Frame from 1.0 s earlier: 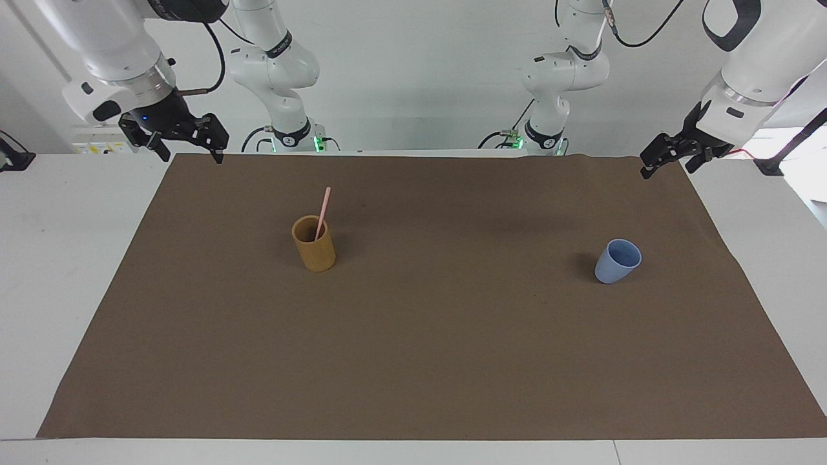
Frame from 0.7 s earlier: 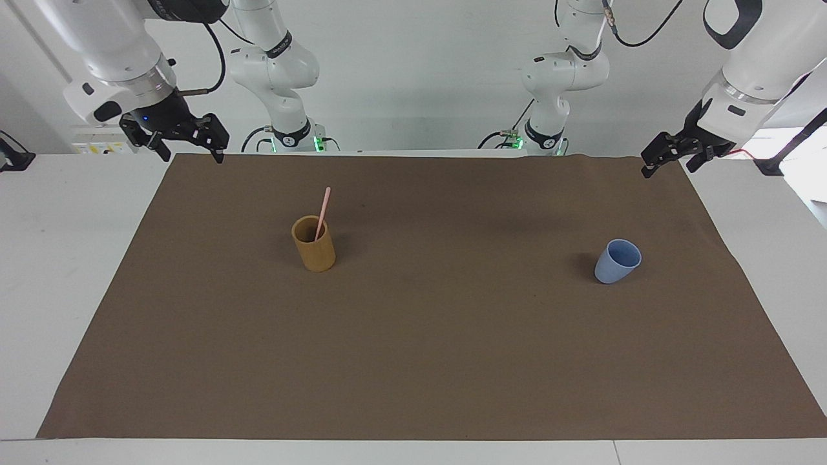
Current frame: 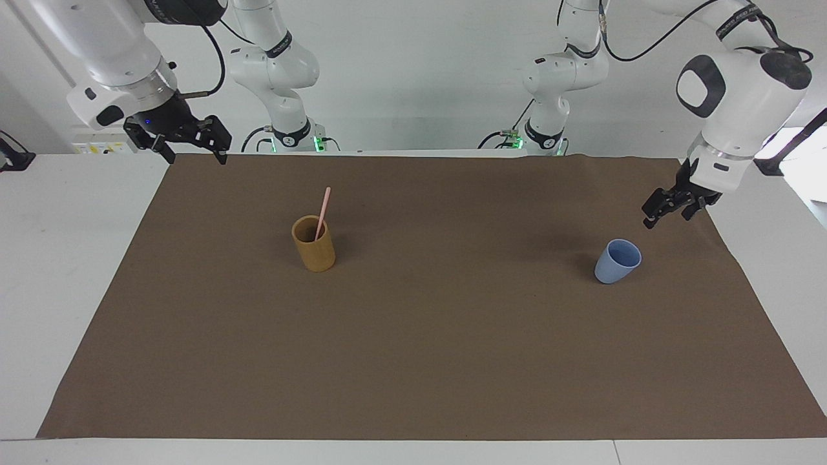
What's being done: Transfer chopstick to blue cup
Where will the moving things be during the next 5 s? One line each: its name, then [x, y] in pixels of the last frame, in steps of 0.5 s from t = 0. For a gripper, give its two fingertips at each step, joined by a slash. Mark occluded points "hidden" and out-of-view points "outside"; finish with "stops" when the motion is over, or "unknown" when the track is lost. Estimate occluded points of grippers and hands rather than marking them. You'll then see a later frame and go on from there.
blue cup: [618, 261] [618, 261] [618, 261] [604, 260] [548, 258] [492, 256] [473, 251] stops
robot's left gripper: [651, 224]/[687, 216] [639, 251]/[671, 242] [633, 257]/[662, 248] [635, 256]/[639, 255] [560, 249]/[561, 248] [503, 245]/[504, 245] [484, 247]/[497, 236] [552, 222]/[571, 197] [633, 184]/[665, 170] [653, 183]/[690, 177] [648, 186]/[687, 184]
robot's right gripper: [176, 162]/[224, 162] [176, 161]/[224, 162] [177, 161]/[225, 162] [177, 161]/[225, 162] [177, 161]/[225, 162] [178, 162]/[226, 162] [231, 169]/[275, 171] [307, 182]/[341, 190] [314, 191]/[340, 198] [317, 194]/[333, 199] [324, 197]/[326, 197]

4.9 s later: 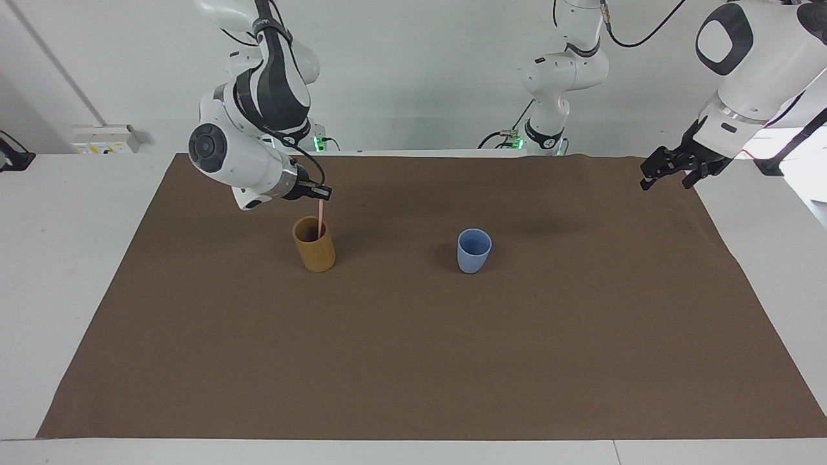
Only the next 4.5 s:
pink chopstick: [319, 226] [319, 217] [336, 197] [452, 187] [504, 198] [499, 202] [491, 220] [486, 232] stops
robot's right gripper: [324, 197]/[326, 197] [323, 188]/[326, 189] [334, 154]/[338, 155] [461, 142]/[464, 143] [522, 155]/[524, 157] [517, 173]/[519, 175] [508, 174]/[512, 178] [485, 167]/[506, 186] [317, 205]/[353, 216] [167, 164]/[215, 168]

